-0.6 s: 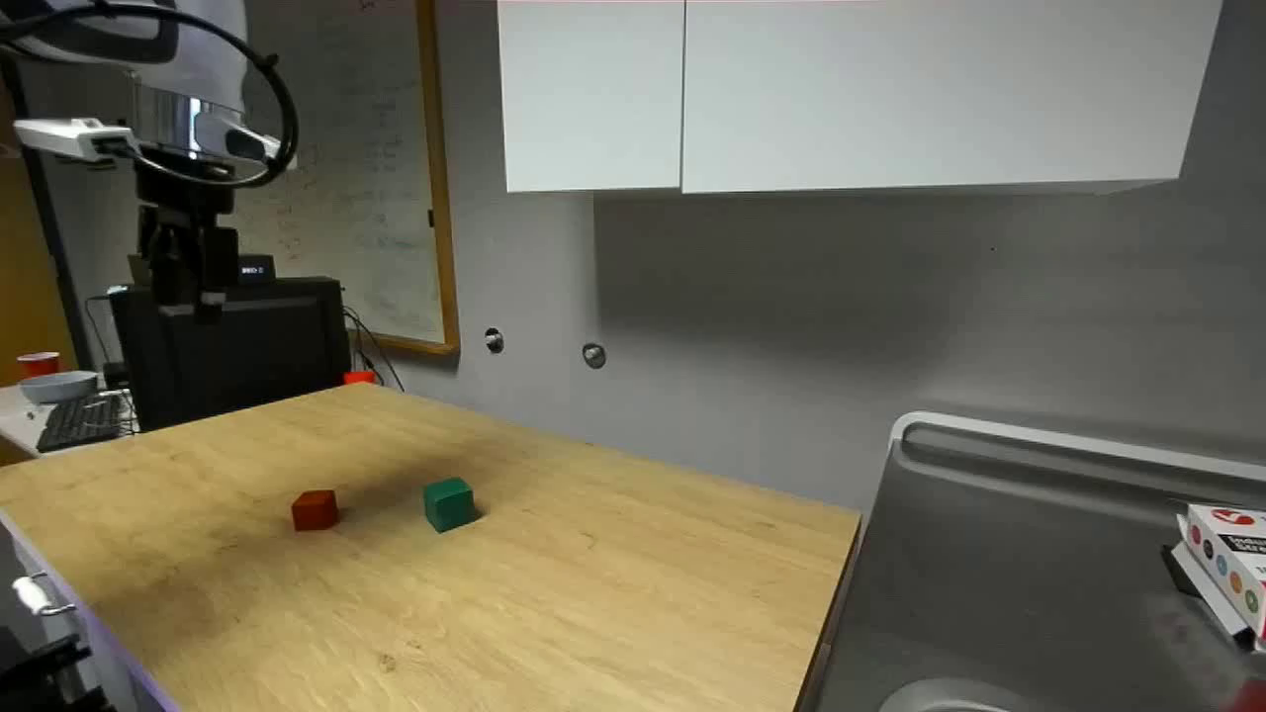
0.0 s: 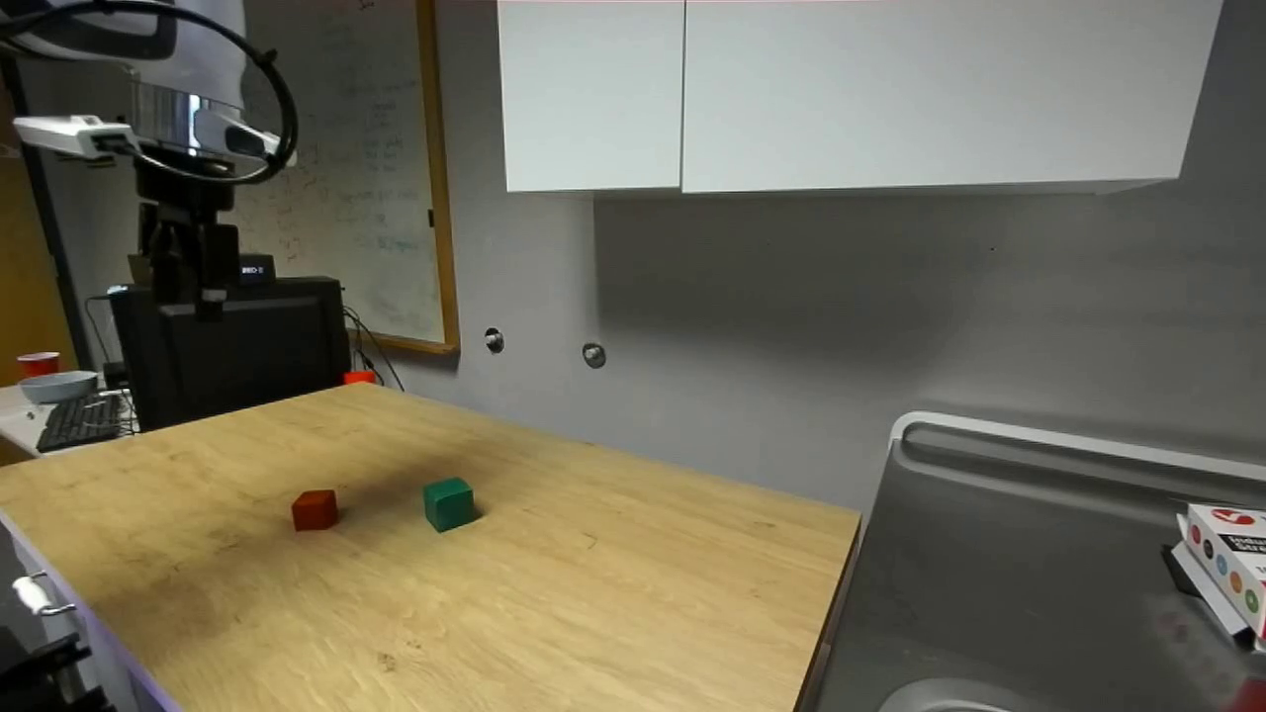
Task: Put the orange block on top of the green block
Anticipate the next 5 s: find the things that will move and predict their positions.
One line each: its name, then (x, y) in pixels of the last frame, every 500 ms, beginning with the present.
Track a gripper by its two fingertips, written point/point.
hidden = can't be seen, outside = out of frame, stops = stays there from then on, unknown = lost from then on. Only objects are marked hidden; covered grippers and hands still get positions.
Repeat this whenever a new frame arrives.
orange block: (314, 510) (314, 510) (314, 510) (314, 510) (314, 510) (313, 510) (320, 500) (356, 470) (392, 444) (420, 455) (449, 465)
gripper: (206, 323)/(167, 303) (222, 347)/(184, 326) (274, 427)/(243, 402) (302, 488)/(280, 459) (317, 502)/(297, 474) (324, 518)/(307, 492) (328, 517)/(318, 503) (363, 483)/(354, 471) (410, 452)/(401, 441) (436, 464)/(429, 452) (465, 475)/(458, 462)

